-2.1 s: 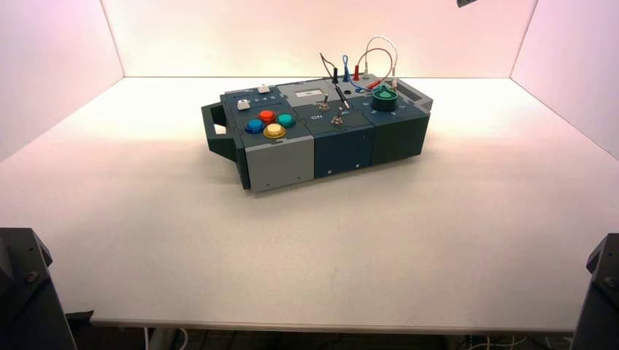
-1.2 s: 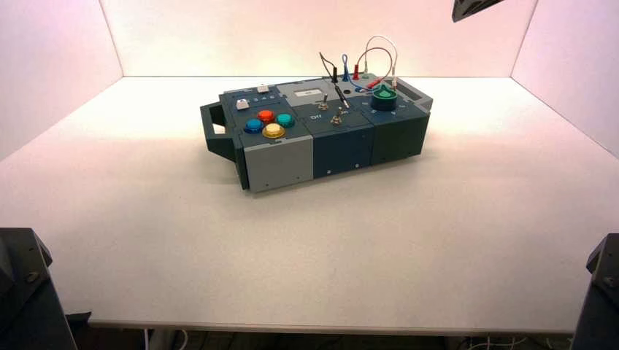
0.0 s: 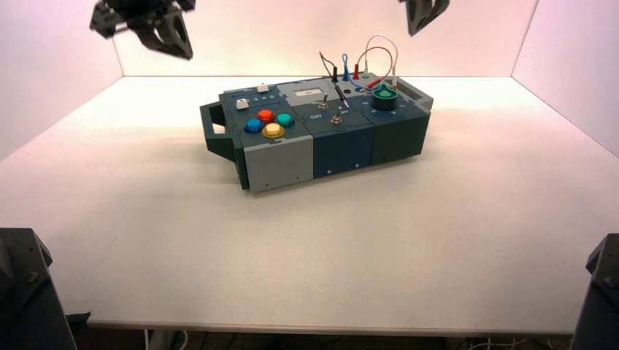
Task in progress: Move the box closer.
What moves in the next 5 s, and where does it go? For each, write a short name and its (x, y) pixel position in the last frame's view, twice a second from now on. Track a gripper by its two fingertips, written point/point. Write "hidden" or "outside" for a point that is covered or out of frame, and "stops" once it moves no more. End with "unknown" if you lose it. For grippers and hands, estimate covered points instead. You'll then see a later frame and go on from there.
robot's left gripper: (184, 50)/(185, 50) (193, 79)/(196, 78) (167, 96)/(214, 83) (169, 115)/(223, 102) (177, 122)/(231, 110) (179, 121)/(232, 109) (179, 120)/(232, 108) (179, 121)/(232, 110) (179, 121)/(232, 110) (181, 125)/(232, 114) (186, 128)/(235, 117)
robot's right gripper: (418, 25)/(419, 24) (407, 35)/(409, 35) (396, 41)/(423, 30) (395, 50)/(422, 38) (393, 60)/(419, 48) (389, 70)/(424, 53) (390, 84)/(426, 67) (393, 80)/(427, 63) (401, 58)/(402, 58) (392, 74)/(392, 73) (393, 75)/(394, 75)

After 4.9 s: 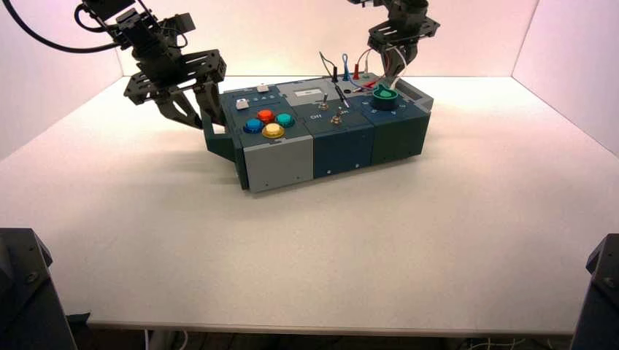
control box with buttons and wires: (319, 131) (320, 131) (322, 134) (323, 137) (325, 141) stops
robot's right gripper: (392, 76)/(392, 76) (396, 73)/(397, 73) (401, 77)/(401, 77) (409, 85)/(409, 84) (418, 94)/(419, 93) (424, 99)/(425, 98) (425, 98)/(425, 98) (425, 96)/(425, 95) (420, 93)/(450, 86) (424, 96)/(479, 89) (423, 111)/(480, 105)

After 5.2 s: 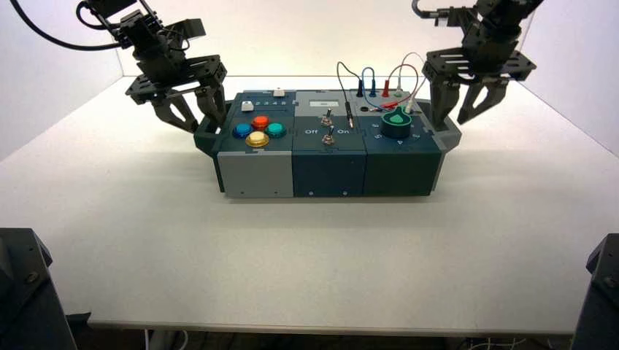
control box with buttons and wires: (326, 143) (327, 144) (329, 146) (329, 147) (327, 148) (327, 150) (326, 153) (324, 156) stops
robot's left gripper: (185, 133)/(240, 125) (187, 147)/(237, 137) (185, 152)/(236, 143) (184, 152)/(235, 142) (183, 152)/(234, 143) (182, 154)/(233, 143) (179, 159)/(231, 147) (175, 162)/(227, 151) (175, 156)/(227, 144) (176, 148)/(227, 135) (175, 122)/(226, 107)
robot's right gripper: (423, 120)/(481, 115) (422, 133)/(481, 128) (427, 135)/(487, 130) (425, 141)/(486, 135) (422, 142)/(481, 137) (425, 146)/(487, 143) (426, 152)/(490, 149) (423, 155)/(487, 153) (424, 158)/(489, 155) (424, 155)/(488, 151) (428, 136)/(493, 132)

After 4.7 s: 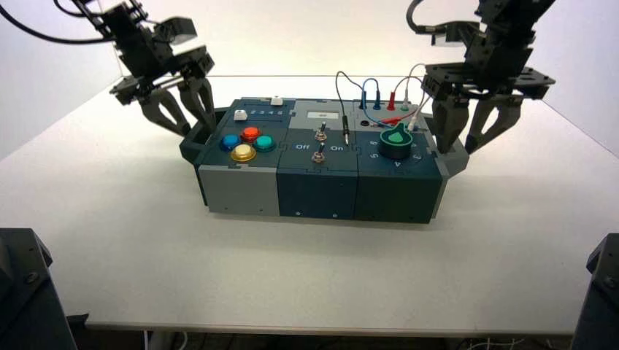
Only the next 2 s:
robot's left gripper: (174, 138)/(226, 125) (173, 117)/(224, 101) (193, 83)/(195, 82) (189, 53)/(189, 53) (188, 51)/(188, 51)
robot's right gripper: (426, 152)/(491, 147) (427, 127)/(492, 123) (450, 90)/(472, 90) (465, 59)/(467, 59) (470, 55)/(472, 55)

